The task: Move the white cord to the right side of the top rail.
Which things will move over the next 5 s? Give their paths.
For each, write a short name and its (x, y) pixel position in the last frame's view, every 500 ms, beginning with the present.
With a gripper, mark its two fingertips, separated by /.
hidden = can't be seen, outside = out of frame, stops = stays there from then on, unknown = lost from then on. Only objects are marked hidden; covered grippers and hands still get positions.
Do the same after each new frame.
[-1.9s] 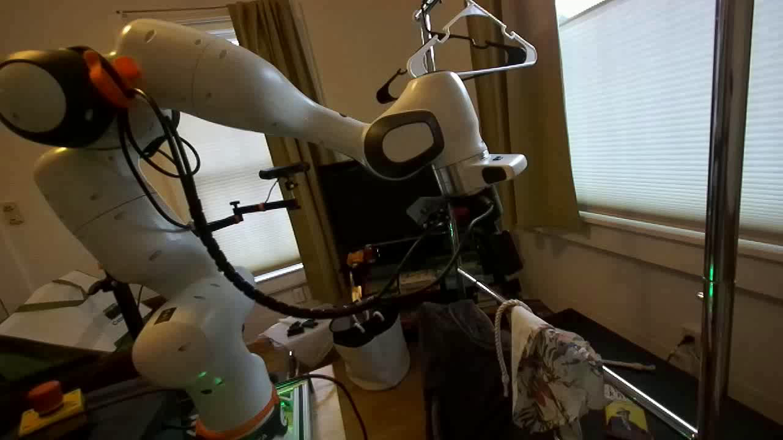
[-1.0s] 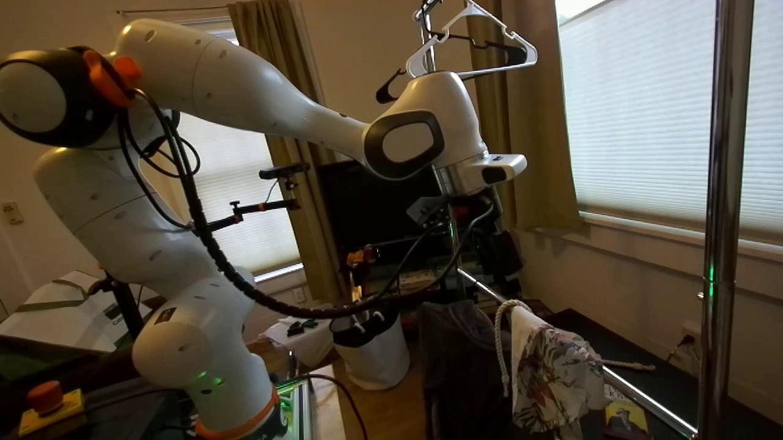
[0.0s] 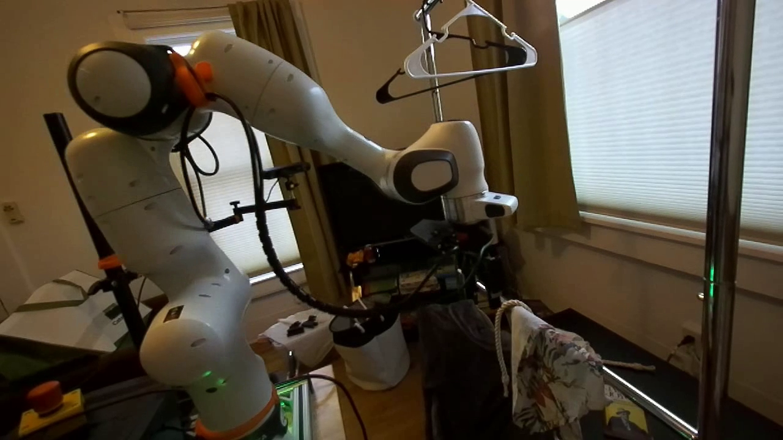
white cord: (513, 339) (513, 339) (513, 339) (513, 339) (513, 339) (513, 338) (515, 333) (533, 312) (528, 316) (539, 330) (576, 389)
gripper: (496, 308)/(473, 292) (501, 316)/(478, 299) (497, 295)/(476, 283) (502, 293)/(481, 281) (509, 303)/(498, 295) (512, 306)/(502, 299) (510, 300)/(508, 298) (528, 270)/(526, 268) (517, 280)/(515, 277) (531, 289)/(530, 285) (556, 359)/(557, 353)

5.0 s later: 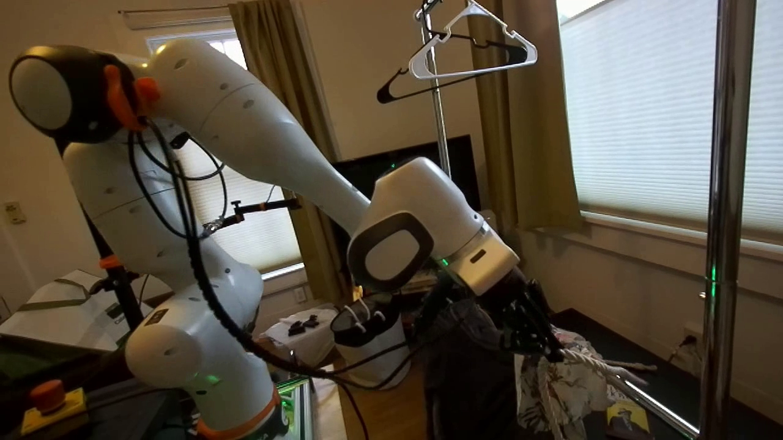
white cord: (576, 389) (605, 408) hidden (688, 397) (697, 352) (708, 326) (762, 201) (779, 88) hidden hidden hidden
gripper: (556, 359)/(557, 353) (573, 381)/(577, 373) outside/(606, 439) (652, 372)/(656, 361) (672, 317)/(673, 306) (705, 283)/(704, 274) outside outside outside outside outside

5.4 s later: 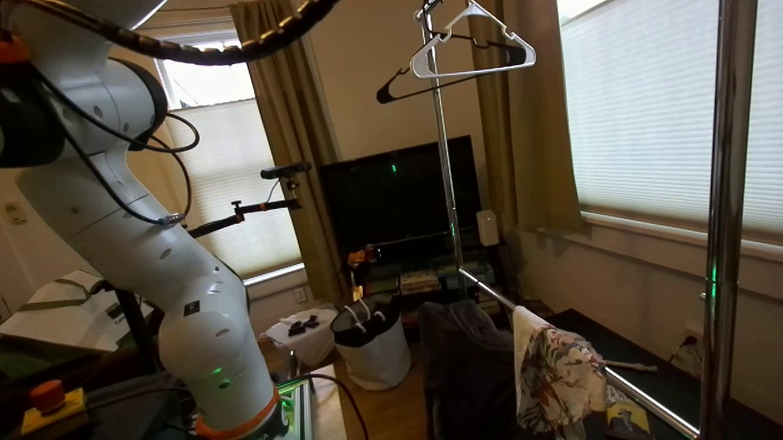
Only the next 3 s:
gripper: outside outside outside outside outside outside outside/(586, 29)

